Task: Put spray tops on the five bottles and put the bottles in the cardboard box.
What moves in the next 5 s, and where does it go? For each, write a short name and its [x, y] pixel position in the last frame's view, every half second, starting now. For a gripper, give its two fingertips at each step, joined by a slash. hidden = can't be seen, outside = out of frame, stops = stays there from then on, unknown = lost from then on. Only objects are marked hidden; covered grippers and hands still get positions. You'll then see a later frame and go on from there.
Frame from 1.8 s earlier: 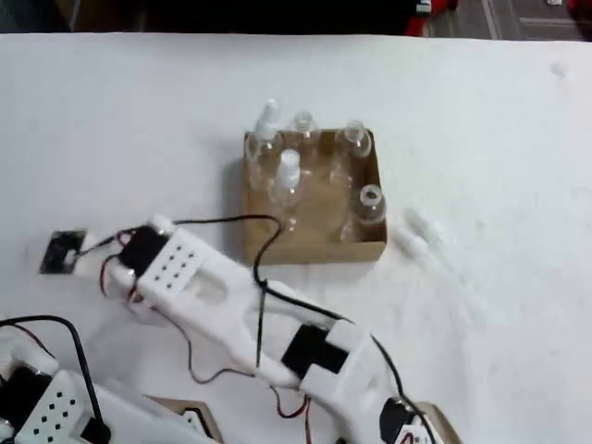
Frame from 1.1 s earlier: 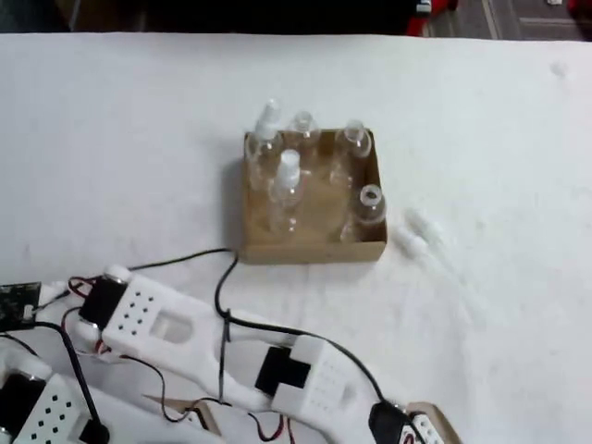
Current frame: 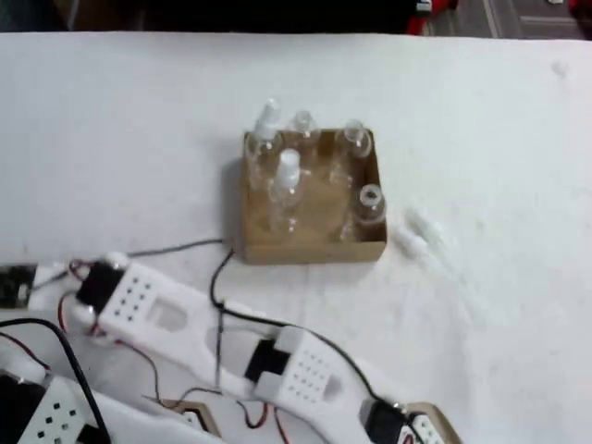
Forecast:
white spray top: hidden hidden hidden hidden [160, 76] [362, 133] [412, 203] [395, 202] [388, 202] stops
left gripper: outside outside outside outside outside [95, 228]/[112, 224] [151, 259]/[167, 259] [161, 274]/[177, 275] stops
right gripper: [111, 336]/[113, 314] [110, 340]/[110, 327] [107, 315]/[111, 300] [118, 211]/[130, 195] [160, 100]/[193, 73] [333, 145]/[385, 115] [384, 212]/[432, 188] [370, 210]/[413, 188] [363, 209]/[405, 189] stops

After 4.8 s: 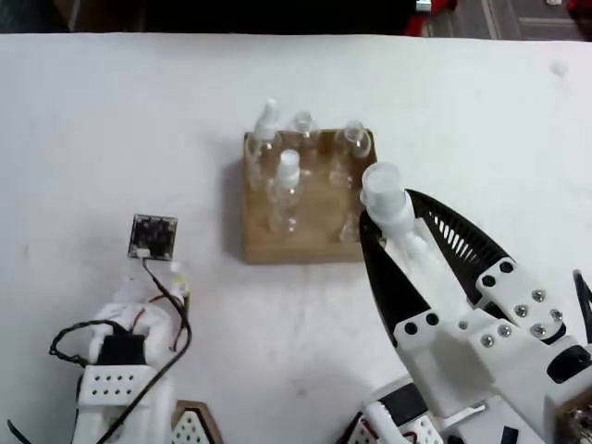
white spray top: [388, 203] [388, 210] [392, 218] [391, 218] [390, 218] [389, 215] [388, 210] [389, 203] [393, 198] [377, 132] [312, 57]
left gripper: [161, 274]/[177, 274] [161, 274]/[177, 274] [161, 274]/[177, 274] [161, 274]/[177, 274] [161, 274]/[177, 274] [161, 274]/[177, 274] [161, 274]/[177, 274] [156, 266]/[172, 266] [137, 236]/[152, 235] [144, 211]/[158, 213] [145, 209]/[157, 210]
right gripper: [364, 210]/[405, 190] [364, 216]/[406, 195] [366, 224]/[408, 203] [366, 224]/[406, 203] [365, 224]/[406, 203] [365, 221]/[406, 201] [363, 217]/[405, 199] [363, 209]/[407, 191] [365, 204]/[412, 186] [351, 136]/[396, 123] [292, 60]/[328, 52]

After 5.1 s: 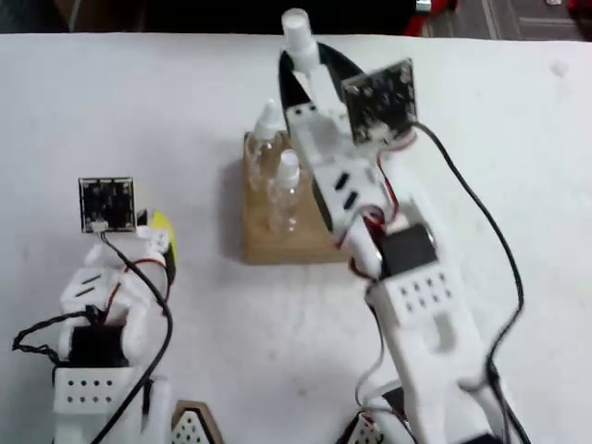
white spray top: [302, 47] [294, 37] [289, 39] [289, 33] [285, 33] [284, 40] [287, 43] [303, 55] [304, 71] [310, 118] [310, 118]
right gripper: [283, 50]/[318, 43] [276, 39]/[307, 31] [273, 40]/[301, 33] [272, 34]/[302, 27] [268, 34]/[298, 28] [268, 42]/[296, 36] [271, 44]/[299, 40] [289, 55]/[314, 54] [291, 73]/[315, 69] [292, 72]/[320, 69] [293, 60]/[323, 56]

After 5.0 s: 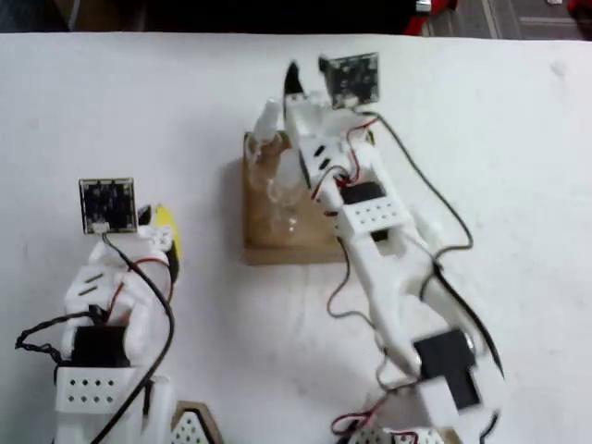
right gripper: [293, 60]/[323, 56] [388, 65]/[424, 63] [478, 172]/[512, 180] [470, 214]/[498, 216] [456, 211]/[483, 205] [454, 214]/[481, 205] [454, 217]/[479, 204] [444, 221]/[465, 209] [432, 226]/[448, 215] [426, 224]/[439, 214] [449, 185]/[465, 174]

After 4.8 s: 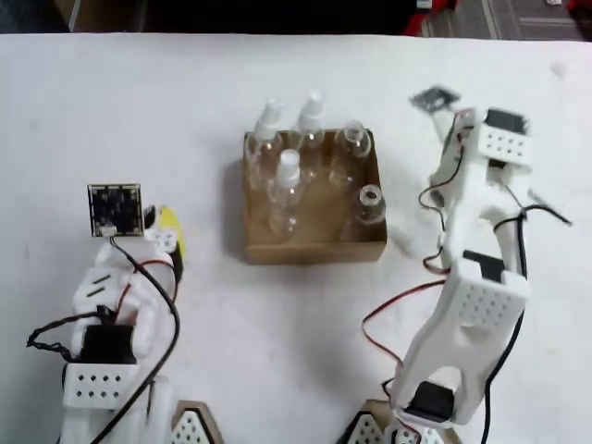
white spray top: hidden hidden hidden [438, 139] [417, 66] [402, 38] [390, 43] [380, 47] [373, 64] [371, 89] [372, 100]
right gripper: [438, 205]/[453, 195] [464, 154]/[483, 143] [487, 143]/[513, 139] [421, 137]/[454, 133] [396, 55]/[434, 49] [381, 24]/[419, 19] [372, 29]/[406, 27] [364, 34]/[394, 34] [359, 50]/[387, 50] [358, 75]/[383, 75] [365, 85]/[391, 86]

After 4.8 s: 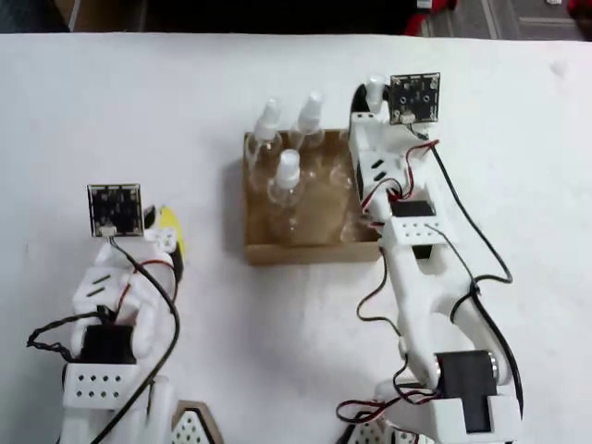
white spray top: [374, 97] [369, 105] [365, 113] [361, 120] stops
white spray top: hidden hidden hidden hidden [414, 250] [414, 250] [414, 250] [414, 250] [414, 250] [415, 249] [427, 248]
right gripper: [362, 84]/[385, 85] [371, 87]/[400, 88] [380, 89]/[415, 91] [389, 92]/[430, 94] [463, 189]/[495, 193] [451, 245]/[478, 240] [427, 257]/[451, 246] [417, 260]/[440, 247] [412, 260]/[432, 245] [409, 255]/[421, 242] [423, 255]/[435, 242]

